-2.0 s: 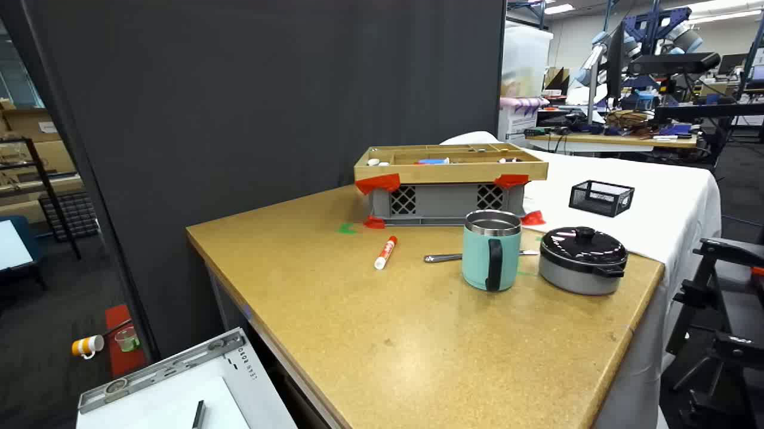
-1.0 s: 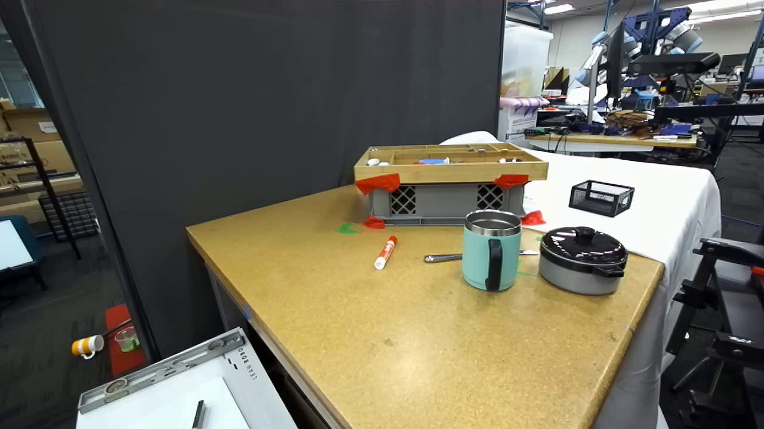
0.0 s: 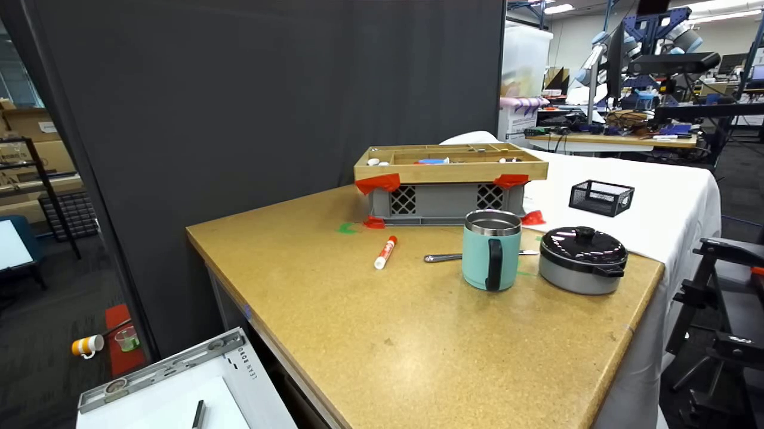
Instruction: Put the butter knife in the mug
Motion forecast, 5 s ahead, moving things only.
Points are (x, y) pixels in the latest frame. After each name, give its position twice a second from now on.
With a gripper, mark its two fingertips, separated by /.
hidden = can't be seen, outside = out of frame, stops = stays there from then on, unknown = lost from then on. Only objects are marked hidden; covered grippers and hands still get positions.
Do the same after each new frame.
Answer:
gripper: outside/(650, 11) (564, 22)/(580, 30) (472, 37)/(495, 44) (461, 44)/(485, 51) (448, 68)/(469, 78) (430, 128)/(450, 141) (430, 172)/(446, 188) (433, 215)/(447, 235) (426, 216)/(439, 239) (428, 223)/(442, 245) (429, 223)/(442, 245)

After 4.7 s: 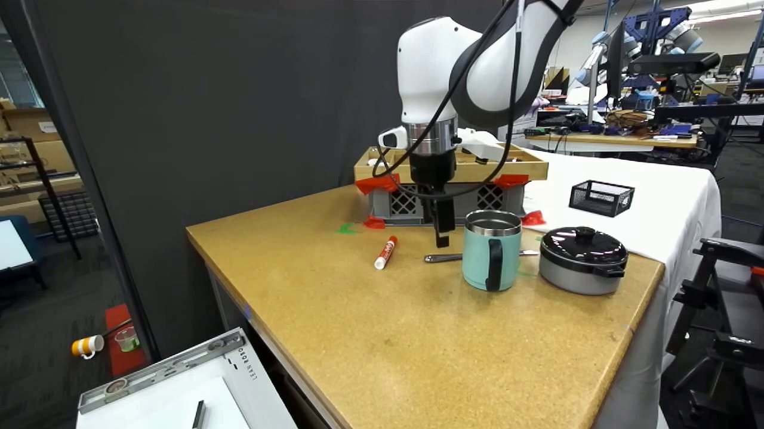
silver butter knife: (481, 255) (481, 255) (481, 255) (481, 255) (481, 255) (481, 255) (469, 247) (461, 221) (456, 191) (458, 170) (464, 162)
gripper: (428, 223)/(442, 245) (430, 222)/(442, 244) (434, 234)/(447, 255) (435, 246)/(447, 267) (429, 252)/(435, 263) (430, 255)/(433, 261) (419, 250)/(421, 256) (410, 227)/(413, 232) (397, 196)/(400, 201) (395, 174)/(398, 178) (411, 161)/(414, 164)

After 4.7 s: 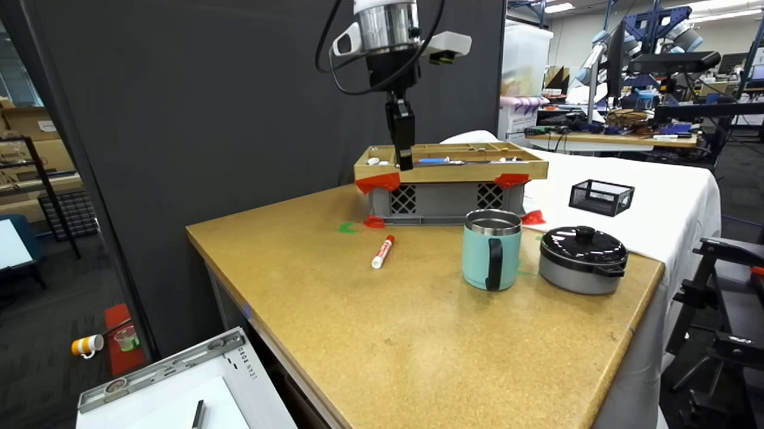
silver butter knife: (461, 162) (467, 163) (474, 163) (463, 161) (441, 156) (430, 152) (436, 157) (448, 171) (463, 190) (471, 207) (475, 217)
gripper: (402, 167)/(405, 170) (420, 160)/(424, 163) (422, 160)/(425, 163) (405, 154)/(408, 157) (389, 131)/(391, 132) (385, 115)/(386, 114) (396, 117)/(397, 117) (414, 131)/(416, 132) (431, 151)/(433, 152) (444, 165)/(446, 166) (447, 161)/(453, 164)

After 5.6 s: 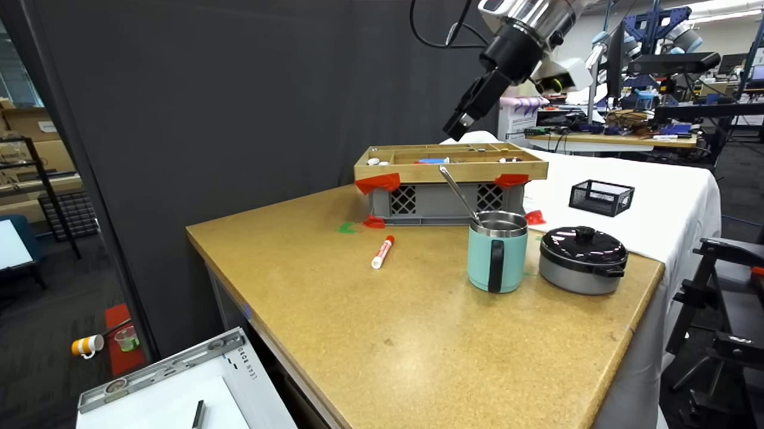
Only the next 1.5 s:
gripper: (448, 134)/(455, 140) (459, 136)/(468, 150) (442, 62)/(451, 71) (438, 42)/(447, 48)

